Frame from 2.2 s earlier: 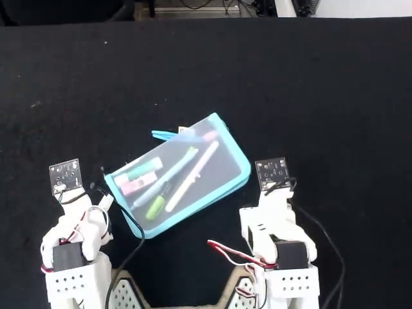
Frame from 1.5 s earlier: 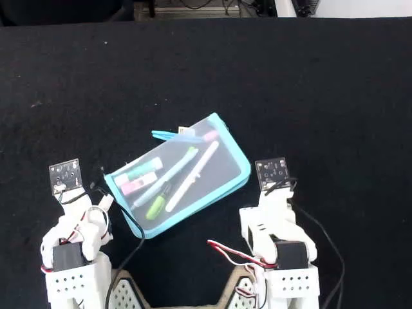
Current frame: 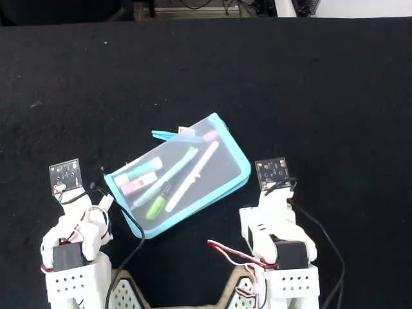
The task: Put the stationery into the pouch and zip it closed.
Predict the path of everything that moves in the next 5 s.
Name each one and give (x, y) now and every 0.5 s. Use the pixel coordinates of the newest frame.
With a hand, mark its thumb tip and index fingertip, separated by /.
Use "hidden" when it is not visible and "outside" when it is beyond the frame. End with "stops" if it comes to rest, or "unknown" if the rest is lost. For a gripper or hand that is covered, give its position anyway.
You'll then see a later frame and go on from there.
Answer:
translucent pouch with blue trim: (178, 175) (178, 175) (122, 137) (89, 114) hidden hidden hidden hidden hidden hidden hidden
green highlighter: (171, 183) (171, 183) (131, 157) (106, 140) hidden hidden hidden hidden hidden hidden hidden
white pen: (192, 176) (192, 176) (144, 143) (116, 122) hidden hidden hidden hidden hidden hidden hidden
light blue pen: (164, 180) (164, 180) (120, 150) (94, 133) hidden hidden hidden hidden hidden hidden hidden
green and white glue stick: (138, 171) (138, 171) (79, 146) (44, 131) hidden hidden hidden hidden hidden hidden hidden
pink eraser: (139, 183) (139, 183) (88, 164) (57, 152) hidden hidden hidden hidden hidden hidden hidden
human hand: outside (48, 189)/(51, 176) (42, 160)/(38, 143) (39, 143)/(31, 122) outside outside outside outside outside outside outside

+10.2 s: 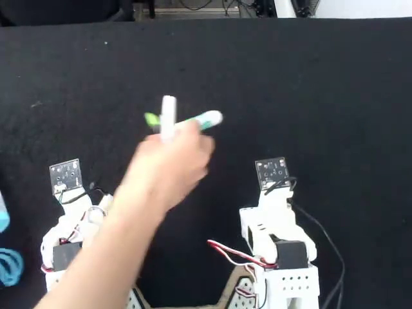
translucent pouch with blue trim: (1, 218) hidden hidden hidden hidden hidden hidden (146, 102) (158, 124) (167, 141) (167, 141)
green highlighter: (161, 134) (176, 146) (191, 157) (194, 160) (194, 160) (194, 160) (194, 160) (194, 160) (196, 160) stops
white pen: (167, 131) (185, 145) (202, 158) (206, 161) stops
light blue pen: (171, 134) (188, 151) (206, 167) (209, 171) stops
green and white glue stick: (199, 123) (215, 131) (231, 138) (234, 140) stops
human hand: (157, 136)/(189, 123) outside outside outside outside outside outside (153, 112)/(176, 103) outside outside outside

